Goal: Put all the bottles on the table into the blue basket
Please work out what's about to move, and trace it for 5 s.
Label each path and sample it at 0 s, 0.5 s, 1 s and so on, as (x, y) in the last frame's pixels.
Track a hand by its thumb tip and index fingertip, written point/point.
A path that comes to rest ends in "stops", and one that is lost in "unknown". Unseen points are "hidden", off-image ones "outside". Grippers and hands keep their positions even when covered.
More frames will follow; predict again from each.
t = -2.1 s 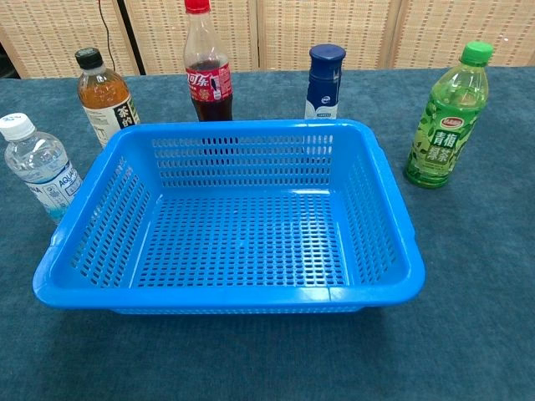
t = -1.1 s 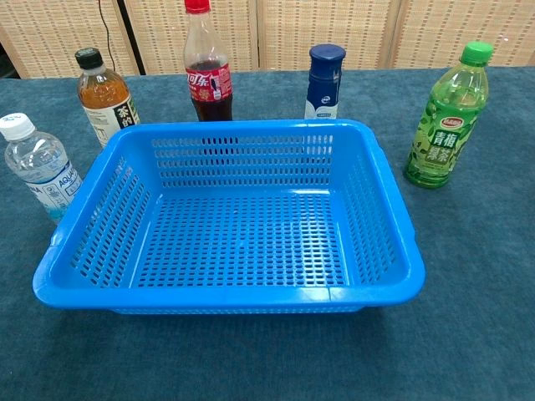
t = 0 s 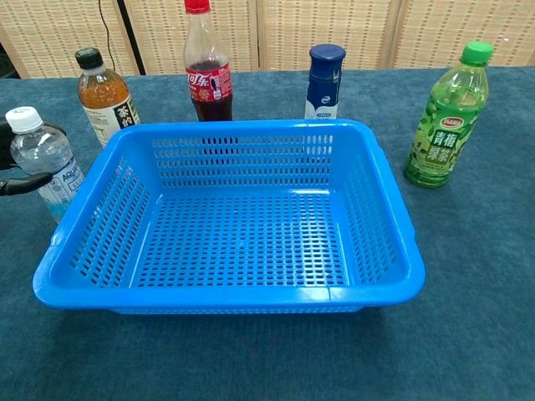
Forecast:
clear Aquafina water bottle: (51, 170) (32, 113) (100, 124) (178, 205) (182, 237) (193, 241) (180, 243) (183, 242) (187, 241) stops
amber tea bottle with black cap: (110, 109) (110, 109) (110, 109) (110, 109) (110, 109) (110, 109) (110, 109) (110, 105) (95, 65) (97, 29) (199, 96)
left robot hand: (51, 177)/(65, 133) (4, 111)/(28, 61) (73, 132)/(116, 81) (156, 217)/(198, 123) (128, 229)/(174, 89) outside outside (95, 110)/(89, 60) (71, 58)/(84, 36) (51, 14)/(87, 0) (171, 89)/(209, 15)

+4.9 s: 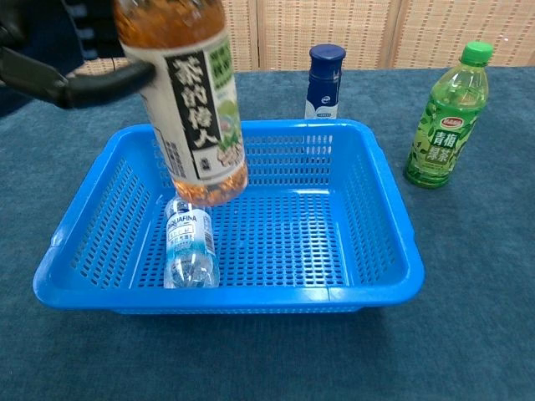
amber tea bottle with black cap: (186, 80) (253, 160) (246, 191) stops
green tea bottle with green cap: (447, 119) (447, 119) (447, 119) (447, 119) (447, 119) (447, 119) (449, 119) (461, 100) (464, 29) (405, 61) (362, 118)
left robot hand: (154, 72)/(196, 0) (238, 158)/(259, 77) (210, 114)/(234, 24) outside outside outside outside outside outside outside outside
right robot hand: outside outside outside outside outside (486, 126)/(476, 52) (451, 124)/(443, 67) (444, 100)/(448, 74) outside outside (347, 97)/(337, 60)

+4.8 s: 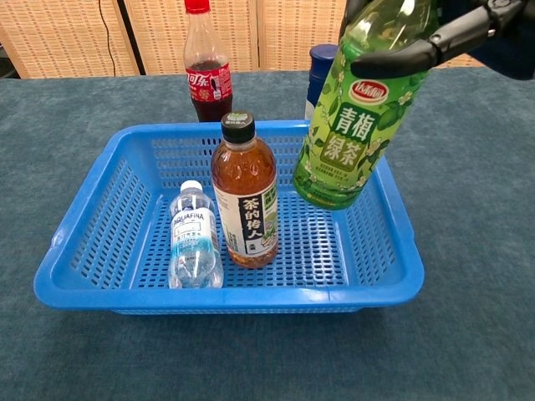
green tea bottle with green cap: (366, 97) (356, 149) (355, 219) (333, 227) stops
blue and white yogurt bottle: (322, 102) (322, 102) (322, 102) (322, 102) (322, 102) (322, 102) (324, 95) (320, 58) (302, 50) (300, 88) (246, 161)
right robot hand: (352, 67)/(342, 38) (339, 142)/(329, 94) (395, 170)/(347, 24) (459, 84)/(468, 0) (371, 80)/(362, 6) (322, 91)/(323, 27) (316, 75)/(316, 40) (321, 19)/(321, 11) (322, 1)/(297, 0) (314, 60)/(282, 36) (378, 100)/(364, 31)

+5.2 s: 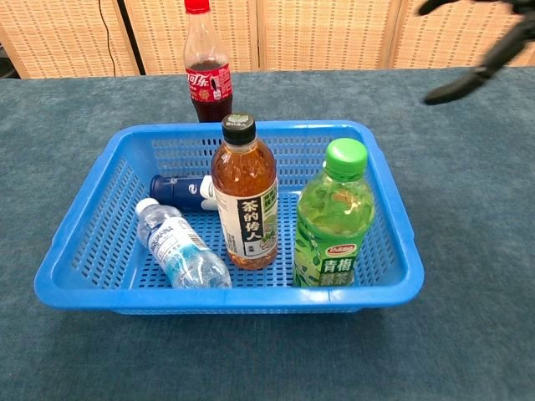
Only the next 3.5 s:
cola bottle with red label: (210, 81) (210, 81) (210, 81) (208, 75) (205, 58) (189, 15) (174, 15) (207, 67)
left robot hand: outside (58, 58)/(57, 0) (148, 78)/(151, 13) (189, 80)/(188, 24) (201, 60)/(199, 20) (195, 13)/(192, 0) outside (205, 80)/(216, 17)

